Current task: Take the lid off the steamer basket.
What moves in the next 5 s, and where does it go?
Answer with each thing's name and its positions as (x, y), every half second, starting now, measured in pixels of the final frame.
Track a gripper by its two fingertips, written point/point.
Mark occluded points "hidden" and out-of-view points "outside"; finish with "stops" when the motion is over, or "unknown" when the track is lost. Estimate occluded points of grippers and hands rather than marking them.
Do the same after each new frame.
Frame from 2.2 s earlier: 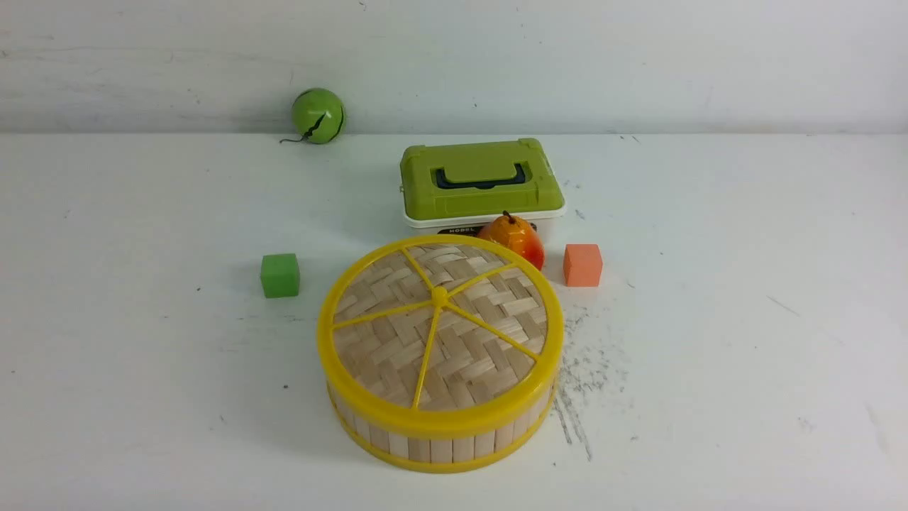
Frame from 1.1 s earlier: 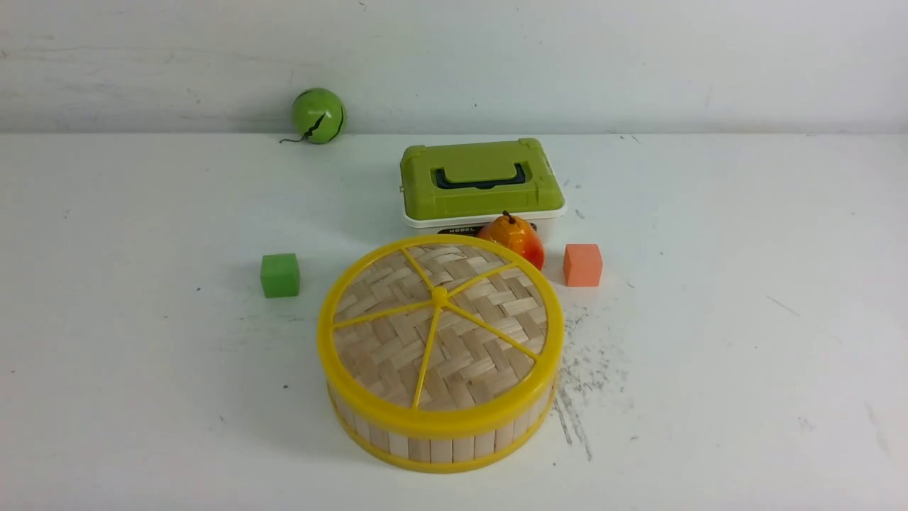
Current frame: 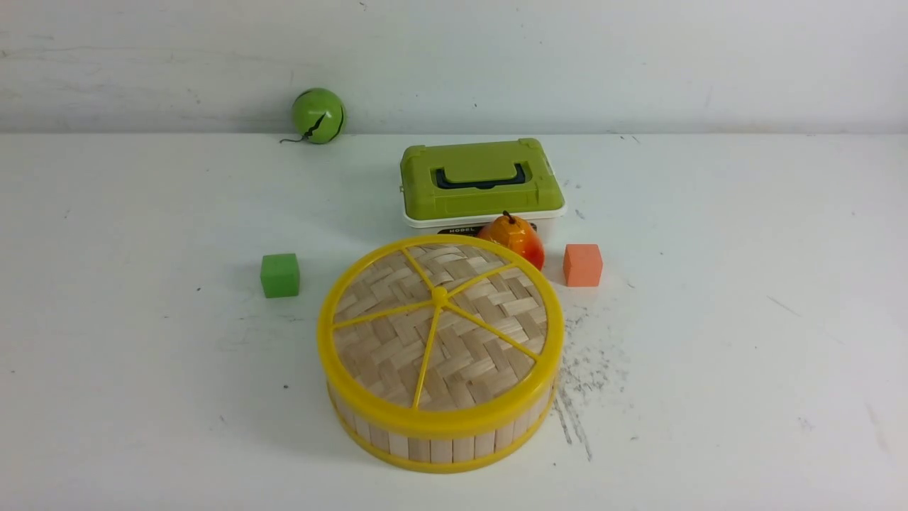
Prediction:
yellow-rimmed woven bamboo steamer lid: (440, 331) (440, 331) (440, 331) (440, 331) (440, 331) (440, 331) (440, 331) (456, 315) (597, 283) (763, 289) (738, 335)
robot's right gripper: outside outside outside outside (704, 219)/(705, 218) (483, 247)/(502, 231) (409, 297)/(448, 269) (428, 300)/(438, 292) (534, 160)/(547, 151) (756, 280)/(771, 274) (708, 331)/(721, 327)

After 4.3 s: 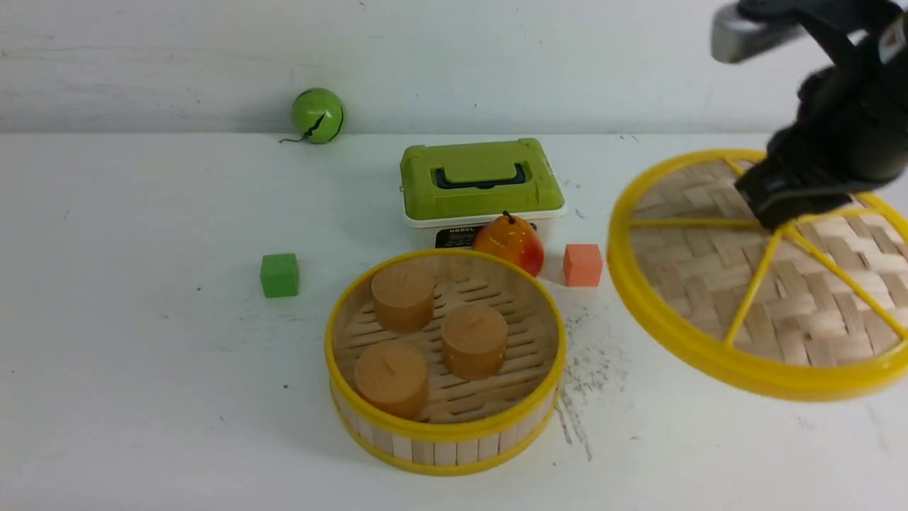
yellow-rimmed woven bamboo steamer lid: (773, 271) (748, 317) (723, 363) (708, 390) stops
robot's right gripper: (751, 208)/(766, 201) (726, 331)/(739, 327) (698, 351)/(714, 346) (764, 215)/(794, 210) outside outside outside outside outside stops

